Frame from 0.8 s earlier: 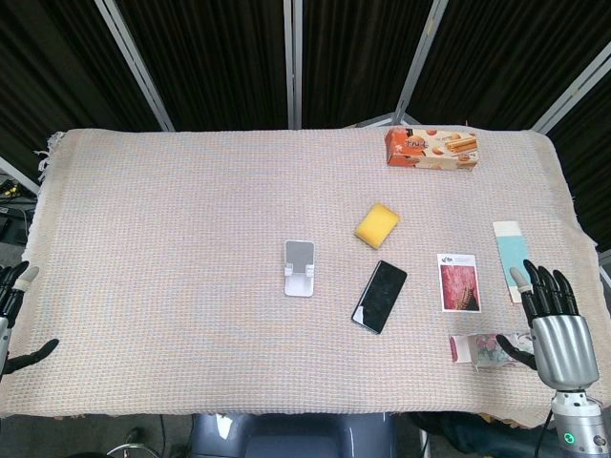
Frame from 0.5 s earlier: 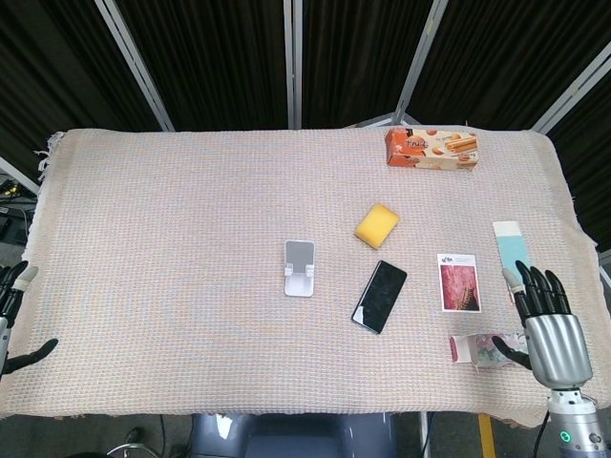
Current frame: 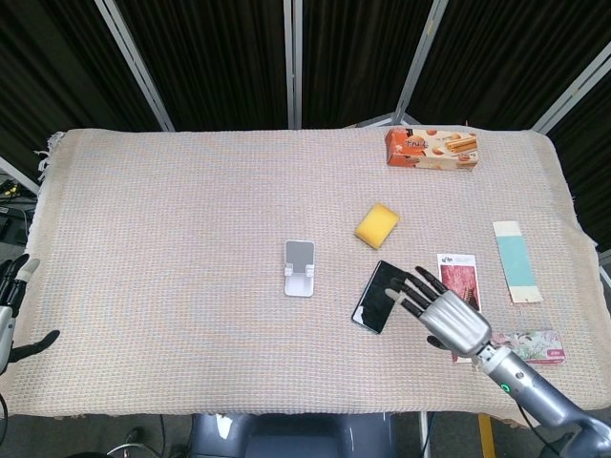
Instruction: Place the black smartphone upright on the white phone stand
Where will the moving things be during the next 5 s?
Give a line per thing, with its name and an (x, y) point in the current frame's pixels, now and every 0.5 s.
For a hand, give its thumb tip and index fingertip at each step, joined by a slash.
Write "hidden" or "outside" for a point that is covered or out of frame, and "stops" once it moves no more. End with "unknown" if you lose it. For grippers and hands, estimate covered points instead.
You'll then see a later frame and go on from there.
black smartphone: (379, 297) (379, 297) (382, 298) (384, 295) (380, 278) (333, 247) (293, 240) (292, 241) (300, 243) stops
left robot hand: (58, 332)/(38, 260) (56, 327)/(36, 257) (55, 324)/(36, 255) (56, 325)/(37, 255) (54, 325)/(33, 255) (47, 322)/(22, 253) (42, 319)/(15, 251) stops
right robot hand: (428, 339)/(387, 291) (403, 319)/(366, 294) (395, 310)/(359, 295) (397, 305)/(361, 293) (395, 286)/(356, 280) (352, 252)/(311, 252) (314, 243)/(273, 246) (312, 243)/(274, 244) (320, 245)/(282, 244) stops

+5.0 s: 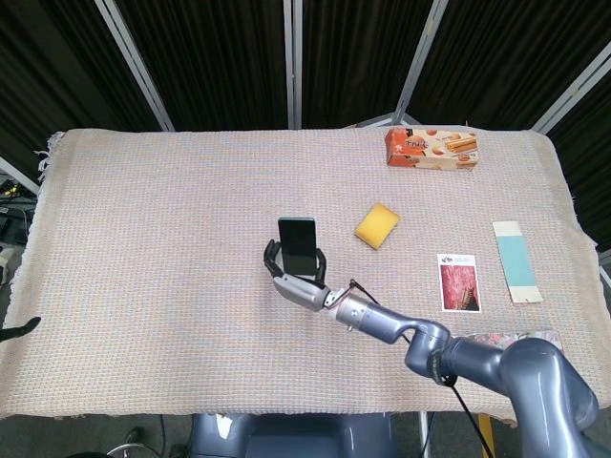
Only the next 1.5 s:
left robot hand: (39, 319)/(12, 249) (40, 319)/(13, 249) (42, 319)/(15, 250) (52, 322)/(29, 252)
right robot hand: (318, 249)/(281, 246) (316, 250)/(276, 247) (328, 250)/(283, 243) (387, 257)/(352, 237)

